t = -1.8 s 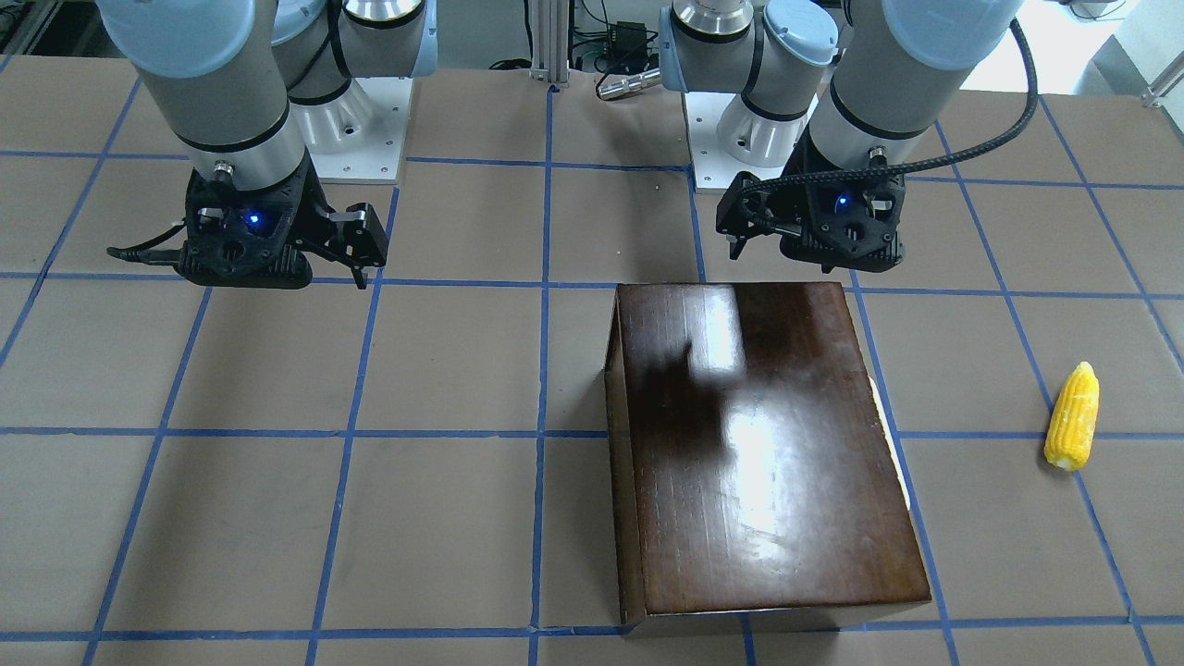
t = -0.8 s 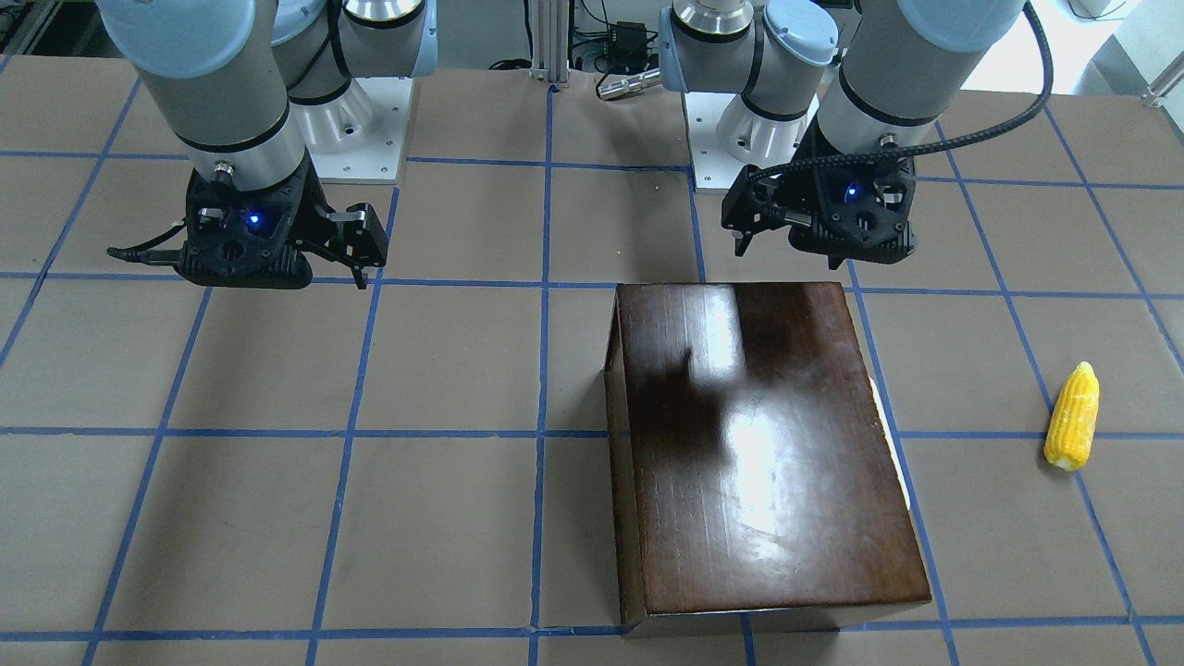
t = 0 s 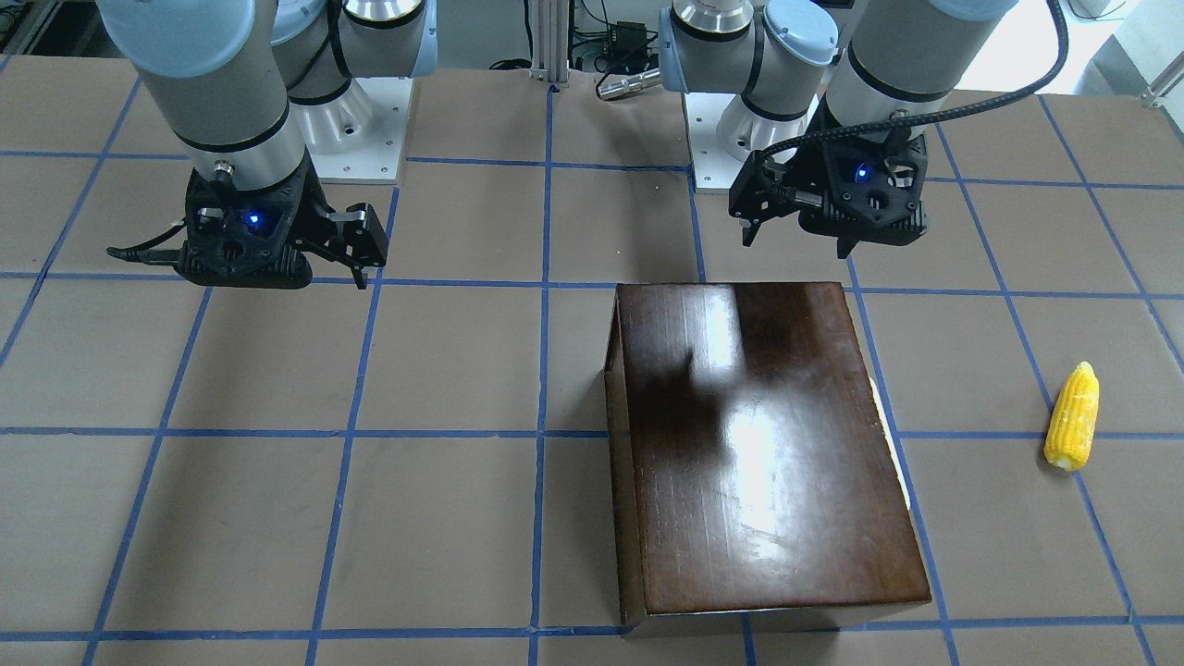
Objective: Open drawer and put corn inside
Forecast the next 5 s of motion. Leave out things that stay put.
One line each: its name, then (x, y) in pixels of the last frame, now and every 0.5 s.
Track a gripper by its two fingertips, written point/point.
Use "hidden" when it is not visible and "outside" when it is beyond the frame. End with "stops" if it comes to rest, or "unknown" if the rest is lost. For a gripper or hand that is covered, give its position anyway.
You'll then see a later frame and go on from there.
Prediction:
robot's left gripper: (834, 253)/(748, 241) (851, 260)/(764, 250) (947, 270)/(862, 268) (1039, 297)/(962, 292) (1034, 351)/(964, 336) (1003, 391)/(941, 376) (967, 413)/(911, 401) (946, 427)/(894, 418) (934, 440)/(882, 431) (922, 449)/(871, 441) (917, 452)/(867, 445)

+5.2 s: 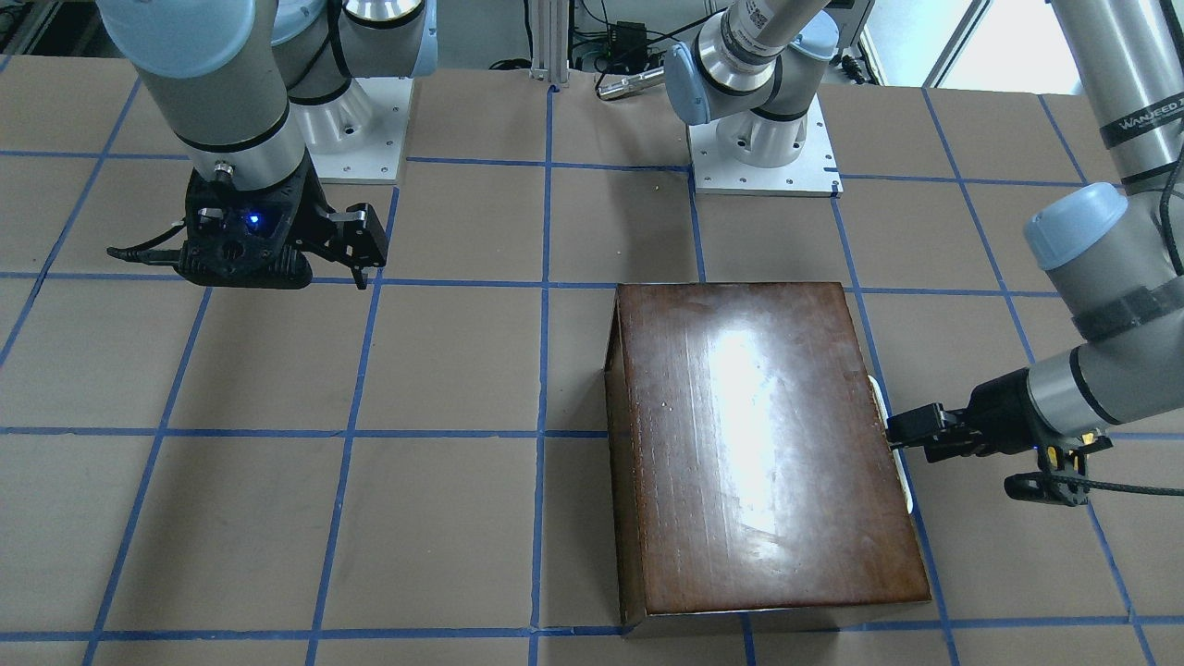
wooden drawer with white handle: (770, 446) (779, 446) (793, 446) (810, 446) (825, 445) (840, 444) (856, 444) (872, 444) stops
robot's left gripper: (921, 454)/(870, 447) (939, 455)/(887, 446) (960, 452)/(907, 442) (979, 452)/(925, 441) (997, 450)/(941, 438) (1015, 450)/(959, 437) (1032, 450)/(977, 437) (1049, 449)/(994, 435) (1099, 438)/(1034, 420) (1164, 416)/(1099, 388) (1176, 410)/(1113, 374)

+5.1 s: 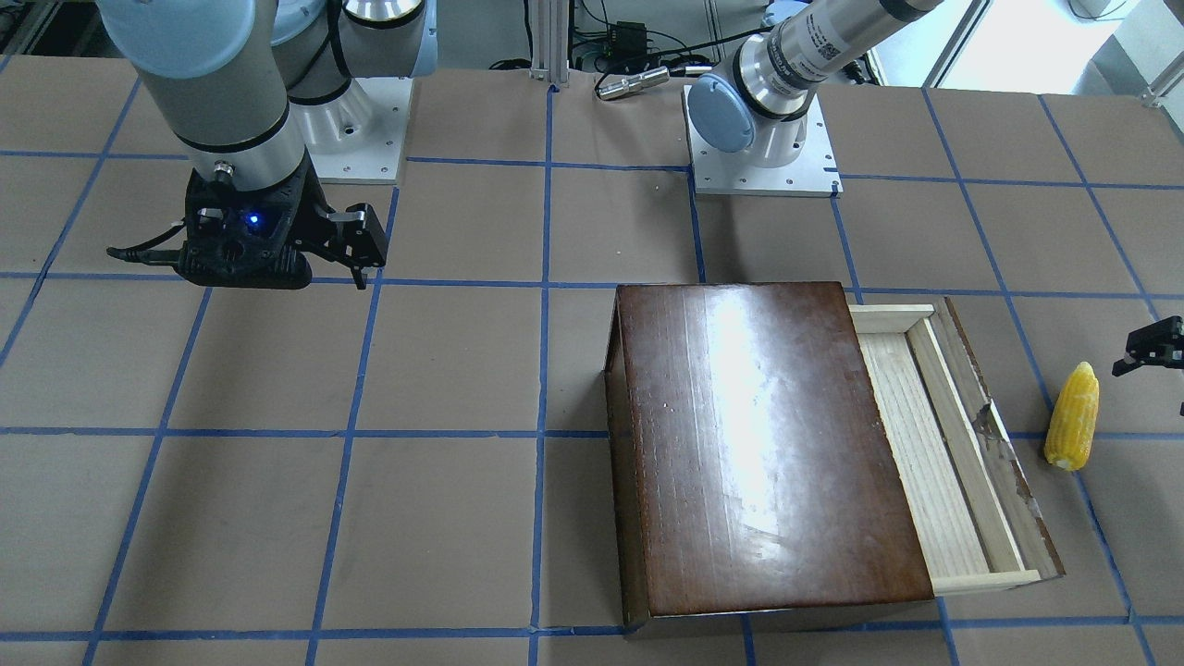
yellow corn cob: (1071, 416) (1071, 416) (1071, 416) (1074, 417) (1084, 419) (1094, 420) (1104, 419) (1109, 408) (1114, 396) (1060, 396) (982, 402)
robot's left gripper: (1178, 410)/(1115, 373) (1167, 417)/(1111, 375) (1118, 417)/(1066, 377) (1105, 444)/(1050, 404) (1097, 445)/(1044, 406) (1093, 431)/(1060, 407) (1127, 431)/(1100, 414) (1171, 420)/(1141, 406) (1138, 402)/(1115, 396) (1040, 389)/(1018, 386) (958, 402)/(939, 401)

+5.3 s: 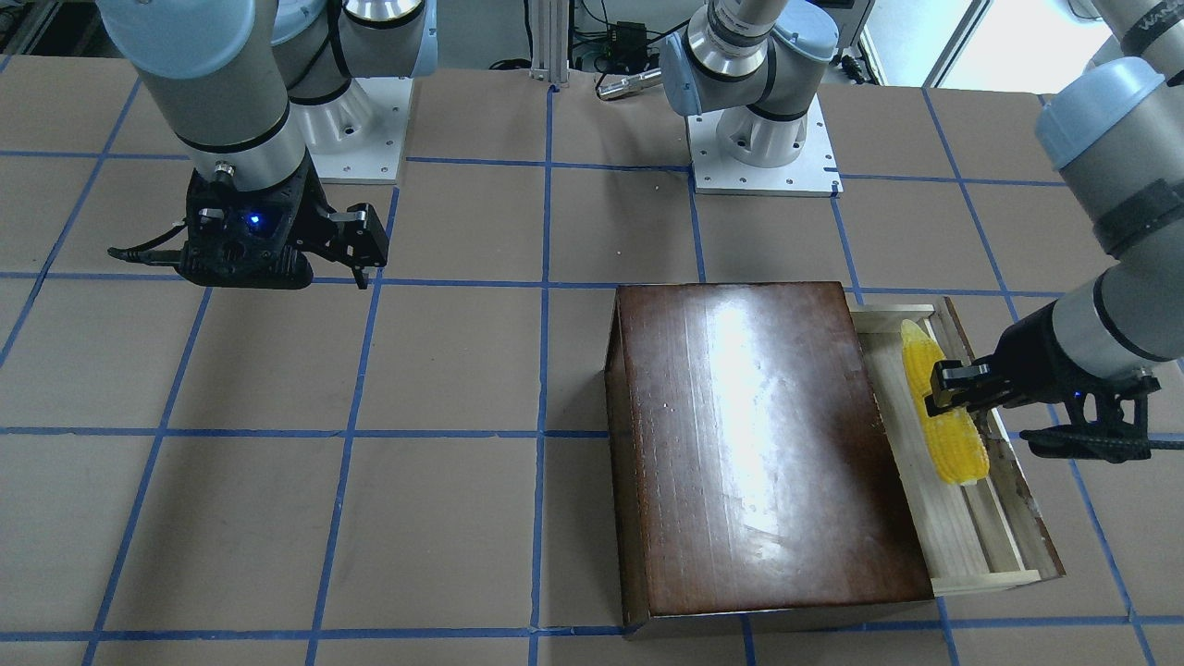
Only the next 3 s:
yellow corn cob: (944, 405) (933, 424) (923, 443) (916, 457) stops
robot's left gripper: (941, 418)/(923, 418) (927, 453)/(909, 452) (941, 453)/(891, 451) (969, 428)/(896, 423) (963, 369)/(878, 362) (883, 320)/(792, 312) (811, 283)/(719, 273)

